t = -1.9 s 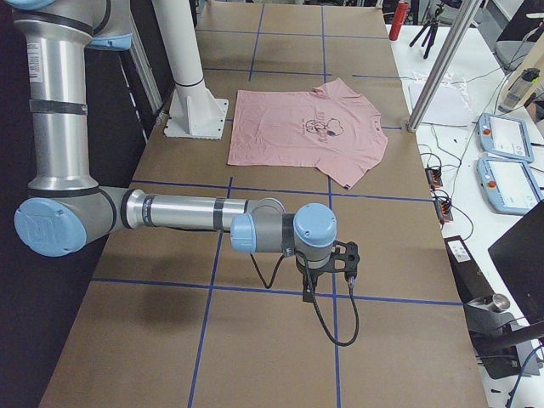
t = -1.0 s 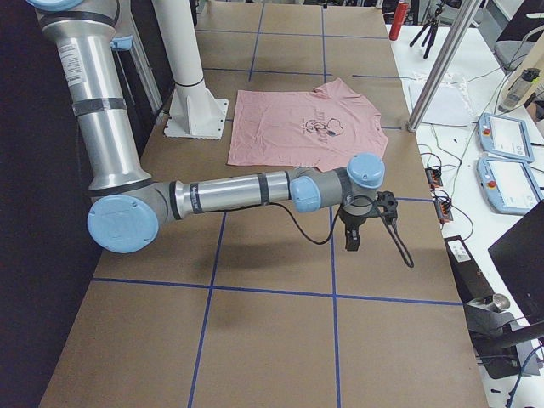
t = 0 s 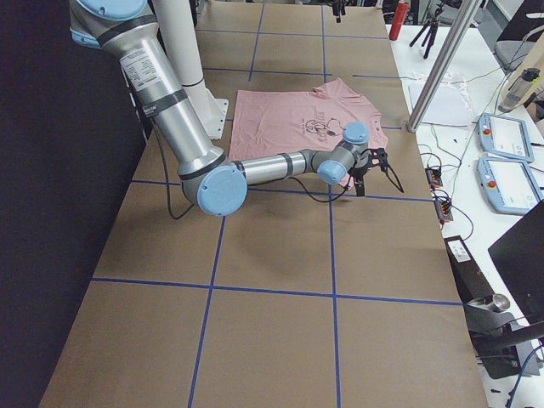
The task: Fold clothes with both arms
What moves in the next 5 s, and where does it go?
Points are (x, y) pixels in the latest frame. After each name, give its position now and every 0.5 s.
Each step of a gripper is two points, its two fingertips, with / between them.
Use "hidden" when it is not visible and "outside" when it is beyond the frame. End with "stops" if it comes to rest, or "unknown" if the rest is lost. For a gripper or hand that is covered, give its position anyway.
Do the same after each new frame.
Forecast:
robot's left gripper: (342, 18)/(338, 24) (343, 18)/(338, 25) (343, 18)/(339, 25) (343, 18)/(339, 25) (343, 18)/(339, 25) (343, 18)/(339, 25) (343, 18)/(339, 25) (344, 21)/(340, 27) (340, 47)/(340, 53) (338, 67)/(341, 75) (336, 75)/(338, 85)
robot's right gripper: (356, 178)/(360, 197) (349, 176)/(353, 193) (348, 177)/(352, 193) (349, 181)/(351, 188) (349, 179)/(349, 179) (348, 152)/(348, 152) (350, 128)/(351, 129) (349, 124)/(351, 131) (338, 116)/(340, 131) (326, 120)/(327, 135) (325, 120)/(325, 135)

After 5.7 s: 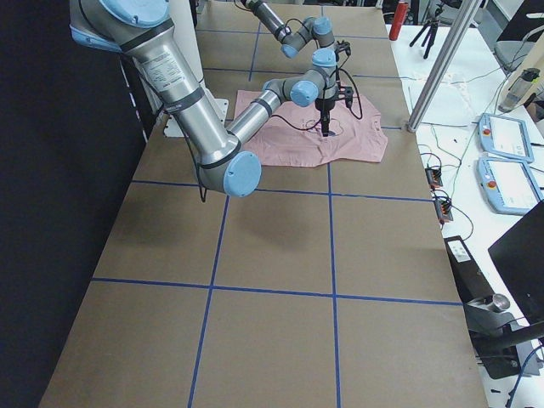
robot's left gripper: (336, 78)/(338, 86) (338, 82)/(338, 86) (343, 85)/(343, 85) (344, 104)/(345, 104) (344, 107)/(346, 110) (336, 98)/(342, 105) (330, 92)/(336, 100) stops

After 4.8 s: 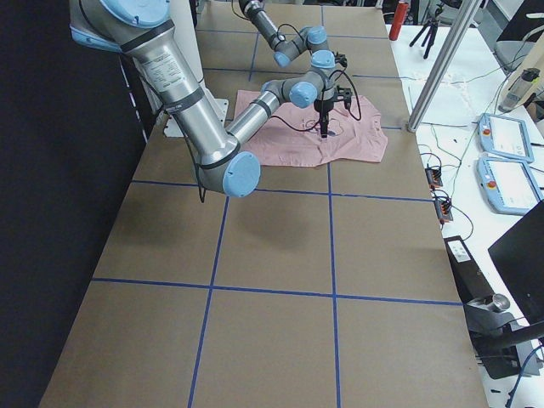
robot's left gripper: (329, 94)/(334, 102) (329, 96)/(333, 103) (331, 100)/(332, 101) (332, 100)/(332, 100) (331, 97)/(332, 99) (331, 97)/(332, 98) (331, 98)/(331, 98) (327, 101)/(327, 101) (323, 102)/(324, 104) (311, 93)/(313, 99) (295, 81)/(296, 87)
robot's right gripper: (324, 122)/(324, 137) (324, 122)/(324, 137) (324, 122)/(324, 138) (324, 123)/(324, 138) (324, 123)/(324, 138) (324, 123)/(324, 138) (324, 123)/(324, 138) (324, 123)/(324, 138) (324, 124)/(324, 139) (321, 124)/(320, 139) (282, 126)/(278, 142)

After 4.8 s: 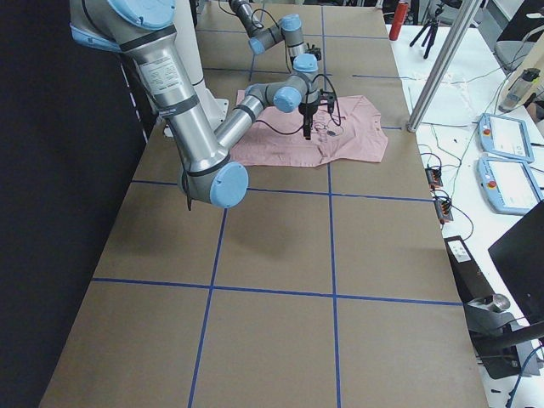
robot's left gripper: (302, 88)/(304, 95) (291, 74)/(291, 81) (289, 71)/(289, 78) (289, 71)/(289, 77) (289, 71)/(289, 77) (289, 71)/(289, 77) (288, 72)/(289, 78) (271, 78)/(275, 85) (242, 83)/(247, 92) (233, 87)/(239, 96) (236, 89)/(241, 98)
robot's right gripper: (304, 124)/(302, 140) (262, 133)/(257, 149) (242, 146)/(236, 162) (238, 154)/(232, 170) (235, 155)/(229, 170) (233, 159)/(230, 167) (233, 160)/(232, 161) (234, 155)/(234, 155) stops

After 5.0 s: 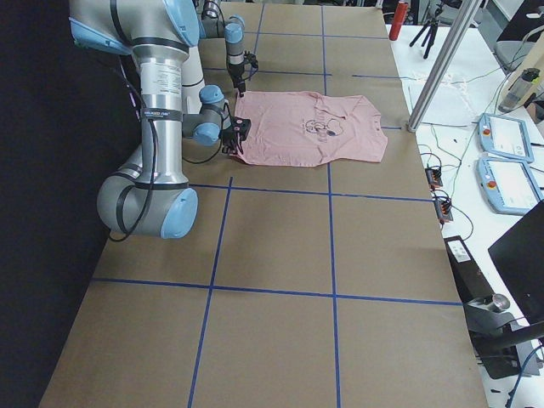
pink T-shirt: (308, 127) (308, 127) (306, 127) (301, 125) (289, 122) (281, 119) (292, 120) (303, 122) (308, 122) stops
robot's left gripper: (236, 89)/(241, 98) (238, 93)/(241, 97) (240, 94)/(241, 94) (239, 89)/(239, 89) (219, 69)/(219, 69) (223, 59)/(223, 59) (260, 59)/(261, 59) (301, 71)/(302, 71) (323, 76)/(323, 76) (327, 80)/(327, 80) (328, 81)/(328, 81)
robot's right gripper: (236, 154)/(236, 154) (236, 154)/(236, 154) (236, 153)/(236, 153) (232, 146)/(232, 147) (215, 131)/(215, 131) (224, 124)/(224, 124) (277, 132)/(277, 132) (322, 137)/(322, 137) (343, 146)/(343, 147) (348, 145)/(348, 146) (342, 143)/(342, 144)

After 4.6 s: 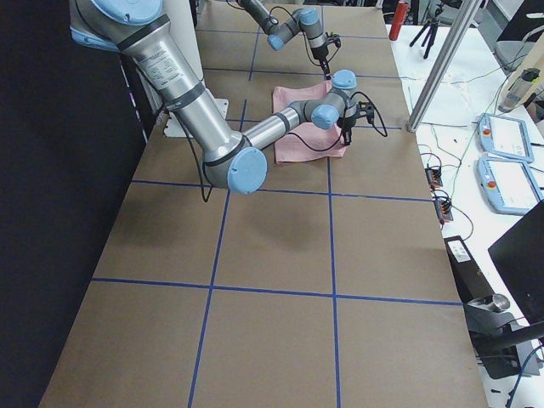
pink T-shirt: (311, 122) (311, 123) (310, 124) (310, 124) (310, 124) (310, 124) (310, 123) (303, 127) (288, 134) (276, 138) (268, 141)
robot's left gripper: (328, 80)/(328, 81) (328, 81)/(328, 81) (326, 78)/(328, 83) (324, 74)/(326, 82) (323, 74)/(326, 81) (322, 74)/(326, 80) (322, 74)/(325, 81) (321, 75)/(324, 82) (320, 75)/(323, 81) (317, 77)/(320, 83) (295, 82)/(300, 89)
robot's right gripper: (347, 144)/(347, 145) (341, 144)/(342, 145) (336, 137)/(338, 151) (308, 139)/(307, 156) (291, 147)/(287, 163) (285, 149)/(281, 165) (282, 156)/(280, 163) (274, 160)/(274, 161) (241, 161)/(241, 161) (202, 150)/(202, 151) (224, 132)/(219, 143)

